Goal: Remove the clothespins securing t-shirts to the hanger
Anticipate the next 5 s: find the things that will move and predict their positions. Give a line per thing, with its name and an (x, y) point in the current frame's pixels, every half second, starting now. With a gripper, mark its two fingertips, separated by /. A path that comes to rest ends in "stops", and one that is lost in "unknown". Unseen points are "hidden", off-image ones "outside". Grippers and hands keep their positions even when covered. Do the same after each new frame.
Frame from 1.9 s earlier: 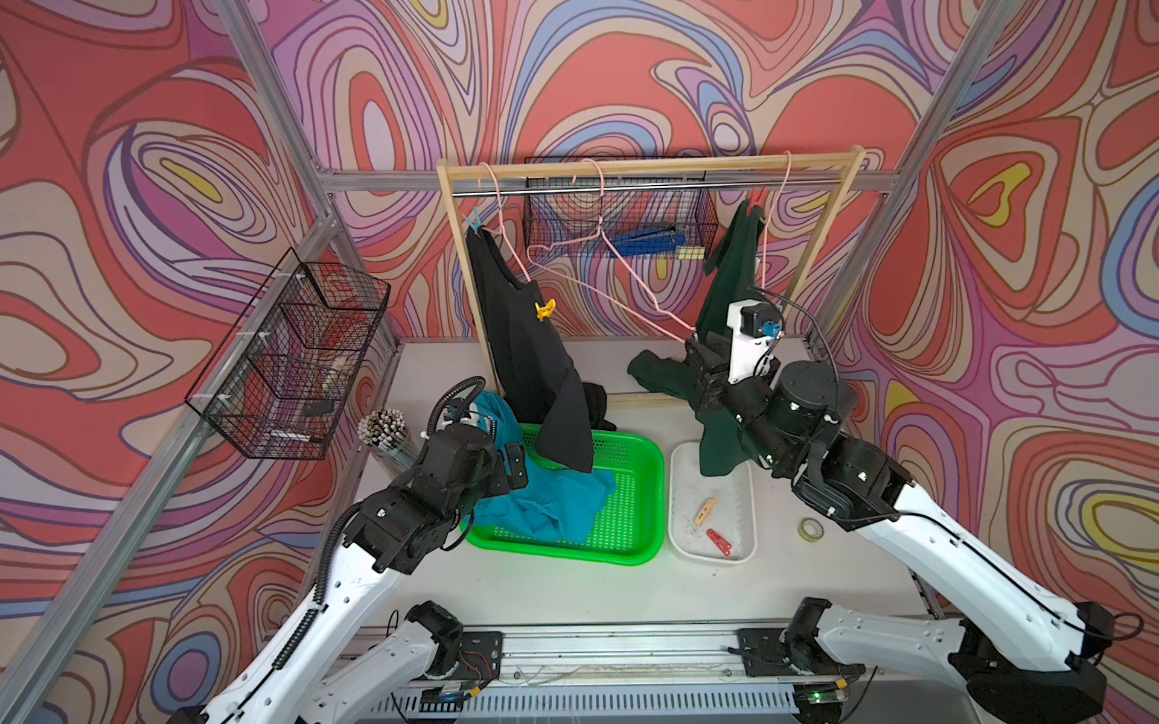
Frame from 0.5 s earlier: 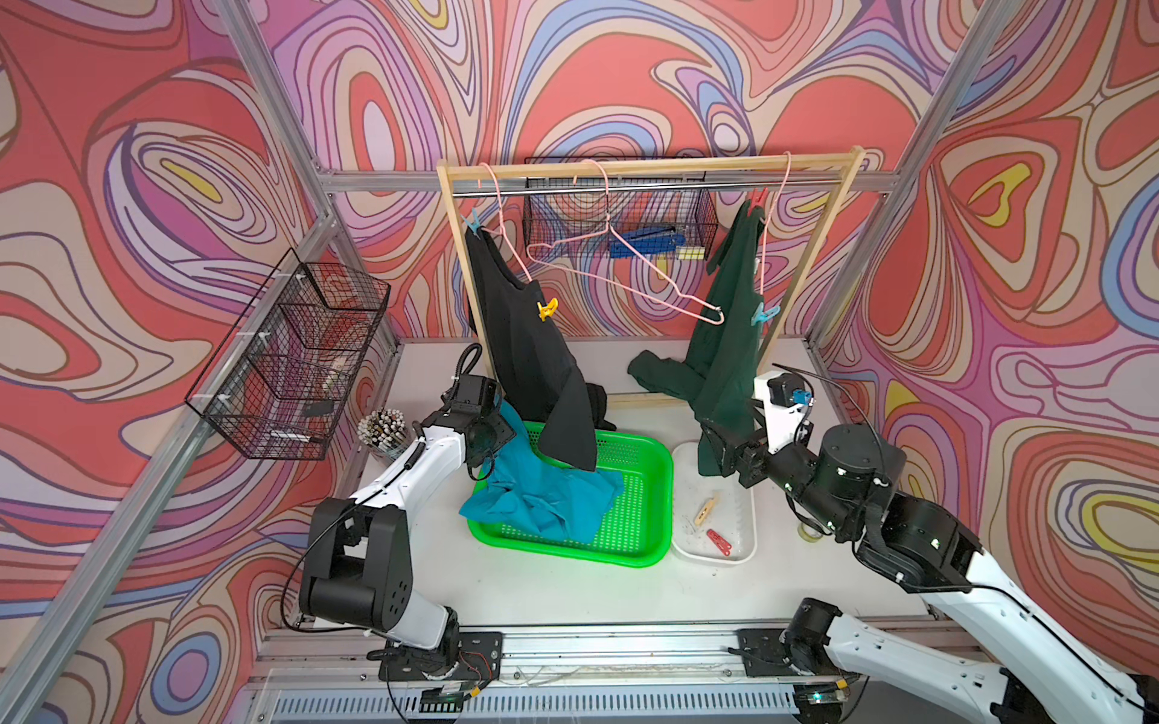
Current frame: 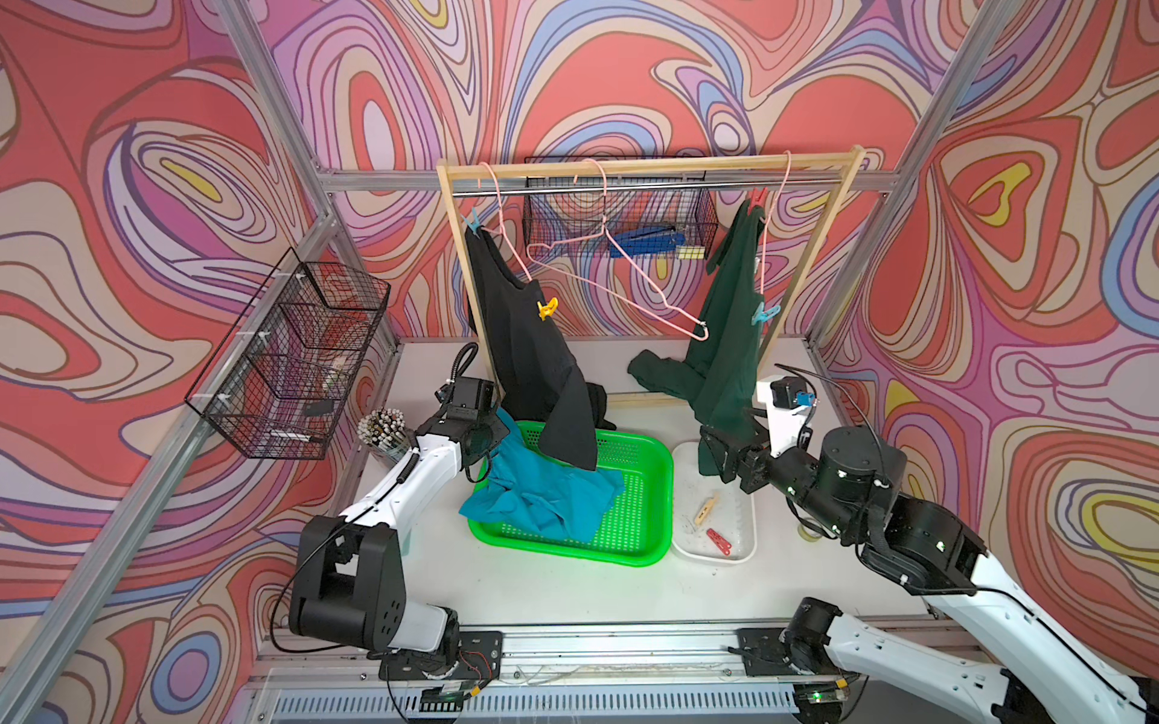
pink wire hanger: (762, 250) (762, 250) (762, 250) (762, 250) (762, 250) (762, 250) (762, 250) (762, 250) (758, 247) (763, 233) (779, 233)
light blue clothespin: (764, 313) (764, 313) (764, 313) (764, 313) (764, 313) (764, 313) (764, 313) (764, 313) (769, 312) (778, 304) (794, 315)
red clothespin: (755, 197) (755, 197) (755, 197) (755, 197) (755, 197) (755, 197) (755, 197) (755, 197) (741, 196) (737, 182) (754, 179)
robot's left gripper: (488, 434)/(489, 433) (506, 420)/(508, 419) (558, 466)/(560, 465) (551, 487)/(575, 479) (546, 463)/(590, 460) (538, 459)/(583, 460) (515, 453)/(561, 450) (512, 458)/(558, 456) stops
robot's right gripper: (702, 428)/(741, 411) (684, 440)/(731, 424) (677, 427)/(726, 412) (684, 378)/(739, 366) (711, 330)/(773, 325) (752, 299)/(815, 303) (743, 293)/(795, 299) (742, 271)/(777, 275) (741, 269)/(755, 270) (745, 258)/(747, 258) (771, 243)/(773, 243)

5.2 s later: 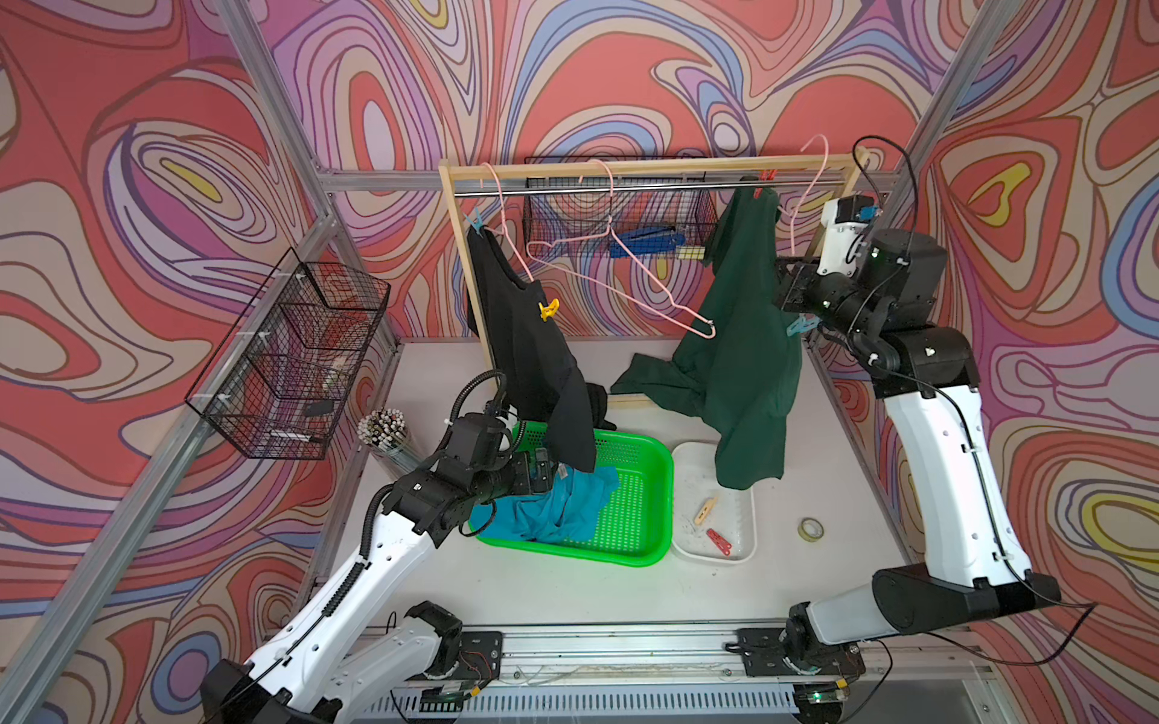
dark green t-shirt: (735, 344) (738, 380) (752, 381) (775, 358) (771, 344) (761, 317) (692, 384) (618, 415) (587, 456) (585, 480) (587, 499)
pink wire hanger: (618, 262) (618, 261) (616, 263) (614, 266) (607, 271) (590, 275) (590, 272) (610, 261) stops
pink wire hanger: (786, 239) (783, 285) (818, 289) (878, 263) (902, 271) (933, 257) (779, 275) (628, 350) (567, 405) (552, 435) (542, 461)
light blue clothespin: (802, 326) (807, 370) (845, 402) (904, 425) (924, 447) (956, 452) (851, 411) (725, 441) (667, 469) (645, 483) (627, 494)
red clothespin: (764, 183) (758, 229) (775, 207) (808, 138) (797, 116) (817, 60) (670, 175) (522, 281) (477, 363) hidden hidden
robot's left gripper: (511, 465)/(557, 462) (508, 465)/(554, 461) (504, 466)/(550, 460) (502, 468)/(548, 462) (490, 477)/(538, 469) (475, 489)/(524, 479) (470, 496)/(521, 489) (477, 502)/(526, 499) (475, 500)/(524, 498) (474, 502)/(522, 502) (464, 476)/(507, 482)
robot's right gripper: (776, 261)/(779, 262) (779, 308)/(781, 308) (818, 309)/(820, 309) (852, 307)/(853, 306) (864, 322)/(863, 320) (902, 323)/(900, 320) (780, 324)/(779, 322) (658, 381)/(657, 379) (592, 436)/(592, 435) (581, 464)/(582, 462) (548, 491)/(549, 489)

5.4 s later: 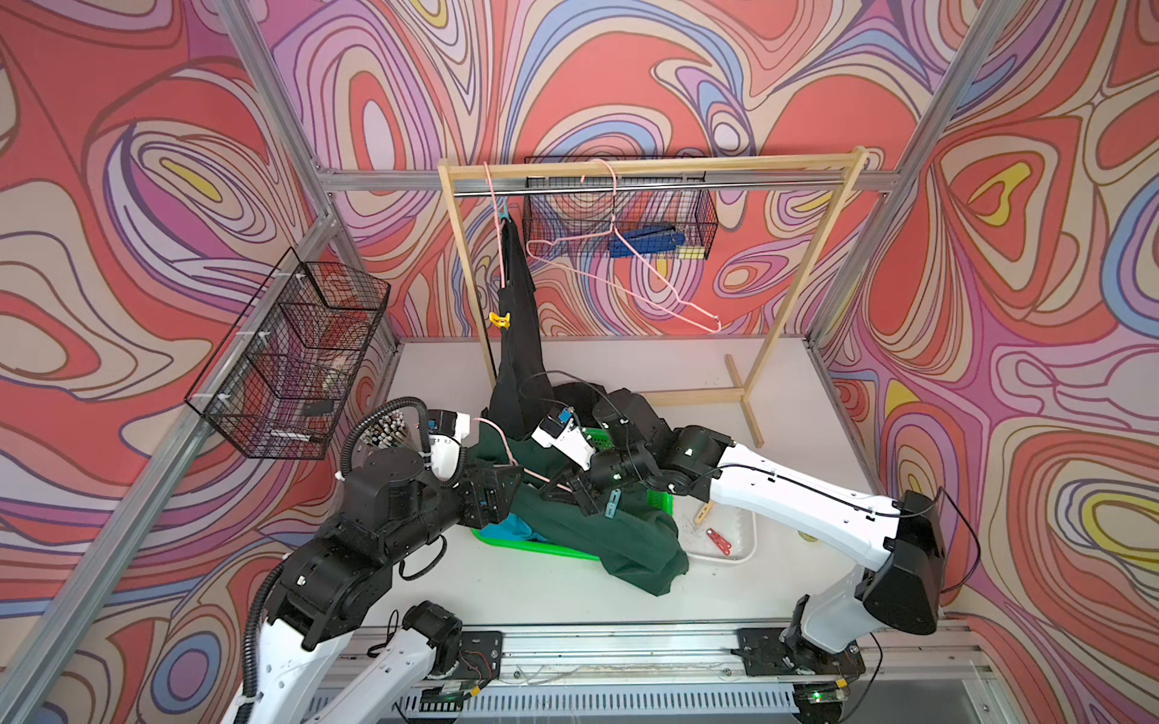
light blue clothespin: (612, 503) (608, 505) (605, 505) (610, 494) (611, 491) (612, 489) (612, 489) (615, 484) (628, 474) hidden hidden
robot's left gripper: (487, 465)/(524, 470) (505, 453)/(517, 454) (508, 452)/(510, 452) (513, 445)/(515, 445) stops
robot's right gripper: (540, 496)/(541, 495) (536, 499)/(536, 498) (531, 493)/(537, 482) (552, 458)/(572, 433) (588, 464)/(613, 444) (603, 472)/(629, 456) (598, 479)/(614, 468) (601, 473)/(608, 469) (631, 446)/(639, 443) (677, 458)/(687, 455) (688, 466)/(709, 465)

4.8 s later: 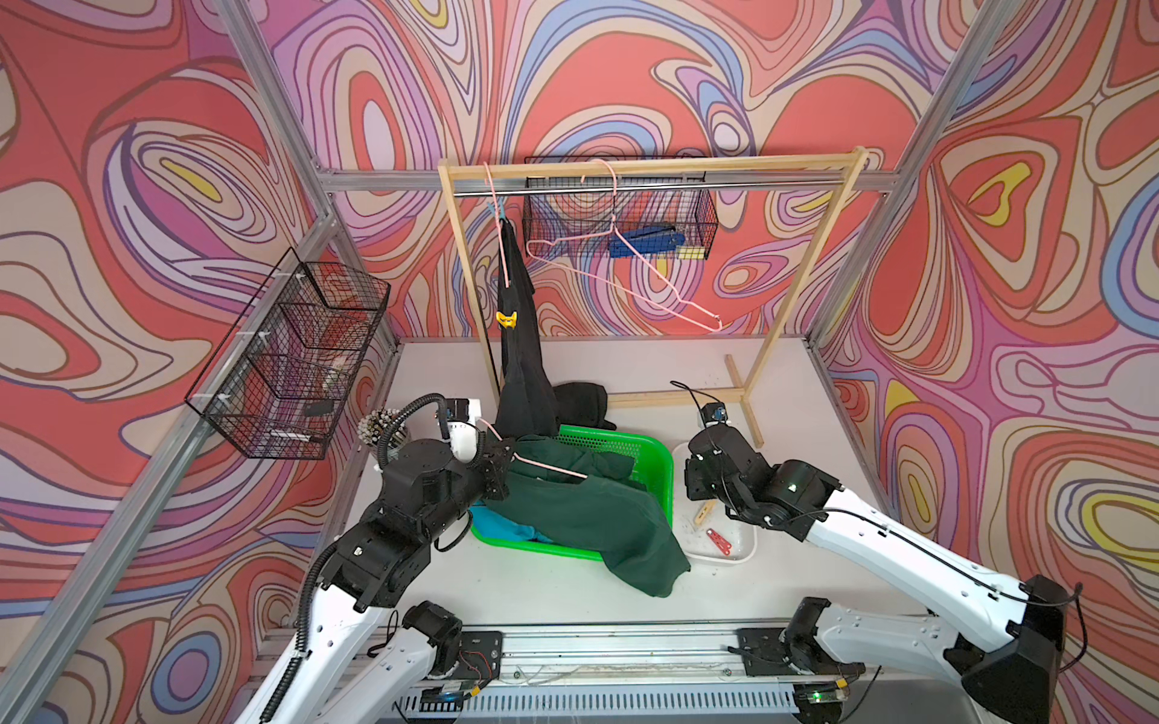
pink wire hanger: (534, 476) (534, 476) (541, 472) (552, 465) (554, 465) (554, 468) (556, 472) (558, 476) (568, 479) (563, 494) (561, 513)
robot's left gripper: (513, 443)/(515, 443) (513, 443)/(515, 443) (520, 443)/(522, 443) (539, 434)/(541, 434) (542, 438)/(544, 438) (538, 441)/(540, 441) (532, 445)/(537, 445) (484, 445)/(532, 445) (435, 477)/(490, 466) (439, 503)/(492, 476) (462, 510)/(498, 471)
robot's right gripper: (690, 464)/(703, 463) (680, 472)/(708, 469) (649, 440)/(670, 430) (570, 452)/(587, 436) (550, 459)/(560, 447) (539, 462)/(542, 457) (532, 466)/(533, 464) (544, 470)/(546, 468) (560, 466)/(561, 464) (550, 491)/(550, 489) (551, 508)/(552, 505)

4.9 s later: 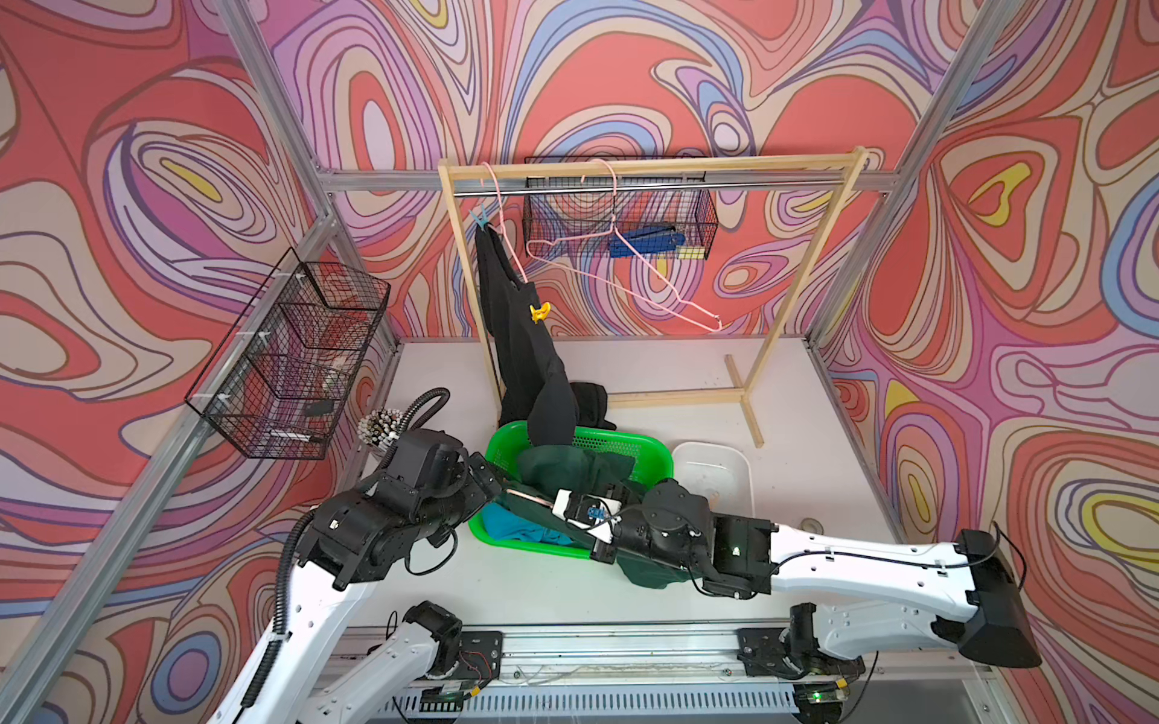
pink wire hanger: (561, 510) (560, 521) (560, 521) (560, 521) (560, 521) (563, 518) (558, 490) (546, 472) (542, 474) (543, 485) (533, 505)
red clothespin: (496, 485) (495, 485) (495, 487) (496, 489) (498, 487) (494, 485) (486, 483) (482, 489) (489, 493) (500, 494) (515, 469)
robot's left gripper: (461, 509)/(500, 473) (464, 511)/(489, 471) (479, 505)/(493, 473) (480, 498)/(488, 478) (485, 484)/(488, 478) (479, 478)/(481, 475) (468, 471)/(470, 468) (465, 475)/(467, 473) (476, 478)/(479, 477) (489, 476)/(492, 475) (504, 468)/(506, 467)
robot's right gripper: (552, 507)/(553, 504) (547, 520)/(548, 517) (549, 522)/(550, 519) (548, 524)/(548, 521) (549, 524)/(550, 521) (558, 521)/(560, 518) (553, 471)/(554, 468) (523, 458)/(524, 456) (534, 470)/(539, 462) (557, 468)/(572, 448) (589, 456)/(611, 435)

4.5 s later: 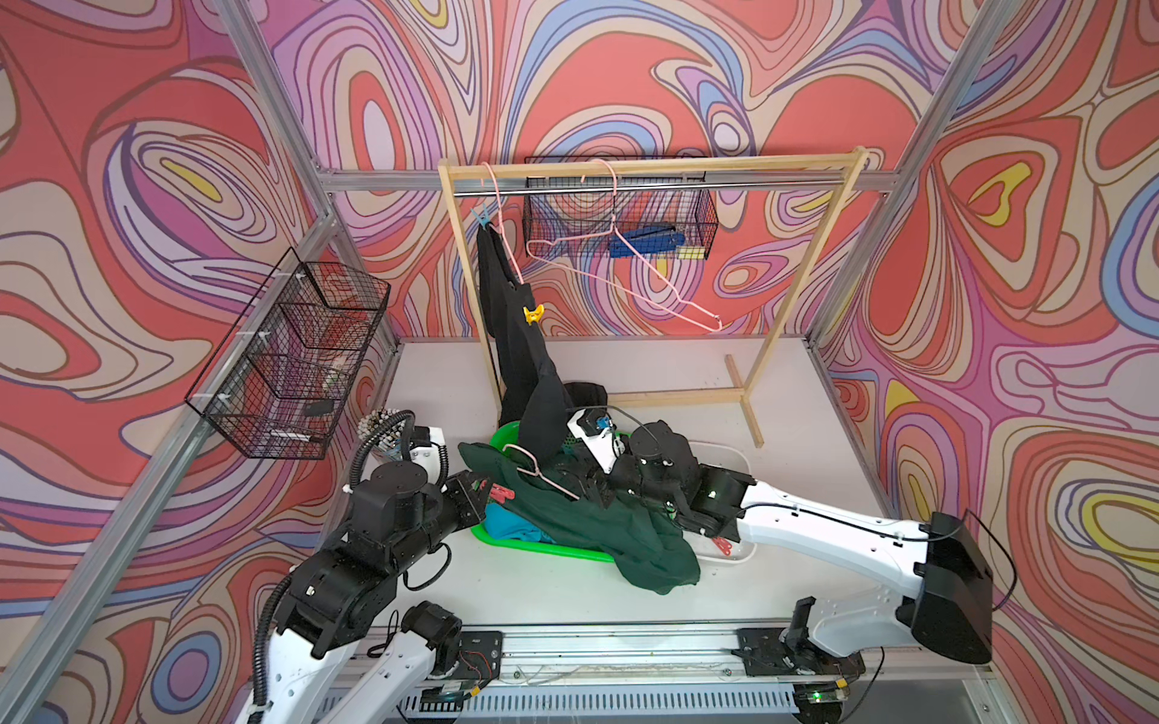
pink wire hanger: (543, 485) (533, 505) (524, 525) stops
red clothespin: (500, 494) (515, 469) (531, 445) (593, 462) (669, 484) (698, 506) (707, 534) (708, 539) (708, 539) hidden hidden
robot's left gripper: (489, 476)/(492, 475) (504, 468)/(506, 467) (517, 420)/(520, 420) (591, 445)/(593, 444) (675, 470)/(678, 470) (701, 478)/(718, 478) (671, 466)/(720, 468) (599, 457)/(651, 464) (531, 454)/(583, 455) (469, 476)/(519, 464) (463, 512)/(508, 491)
robot's right gripper: (557, 468)/(572, 448) (589, 456)/(611, 435) (609, 457)/(632, 437) (654, 448)/(683, 431) (707, 440)/(748, 428) (727, 445)/(781, 432) (710, 453)/(765, 435) (662, 464)/(707, 431) (625, 487)/(658, 448) (562, 551)/(580, 507) (523, 568)/(534, 529)

